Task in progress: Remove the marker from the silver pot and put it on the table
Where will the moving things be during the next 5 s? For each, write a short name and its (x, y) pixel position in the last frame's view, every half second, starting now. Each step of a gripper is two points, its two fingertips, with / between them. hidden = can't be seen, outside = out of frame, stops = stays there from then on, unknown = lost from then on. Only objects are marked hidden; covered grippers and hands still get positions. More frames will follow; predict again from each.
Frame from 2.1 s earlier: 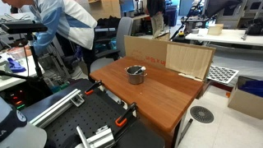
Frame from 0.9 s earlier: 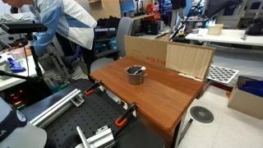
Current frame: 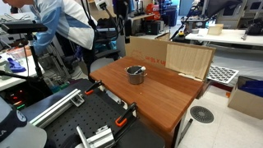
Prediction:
black and white marker: (138, 72) (138, 72) (138, 72) (138, 72) (138, 72) (138, 72) (138, 72) (139, 68) (141, 62) (143, 55) (137, 52)
gripper: (128, 42)/(123, 35) (133, 53)/(130, 44) (134, 64)/(133, 55) (136, 67)/(135, 58) (138, 70)/(138, 60) (141, 73)/(142, 63) (143, 74)/(144, 68) (144, 71)/(144, 68) (144, 67)/(144, 64) (145, 52)/(145, 49) (131, 43)/(131, 41)

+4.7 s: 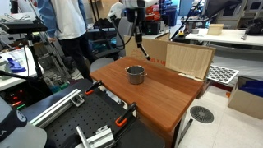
black and white marker: (144, 52) (131, 52) (122, 52) (125, 53) (128, 56) (129, 61) (127, 66) (124, 71) (125, 72) stops
gripper: (140, 47)/(140, 45) (126, 42)/(126, 41) (123, 43)/(122, 42) (125, 45)/(124, 44) (128, 49)/(127, 48) (129, 54)/(128, 53) (127, 62)/(126, 61) (127, 68)/(126, 67) (128, 69)/(127, 68) (130, 68)/(126, 66) (130, 66)/(126, 63)

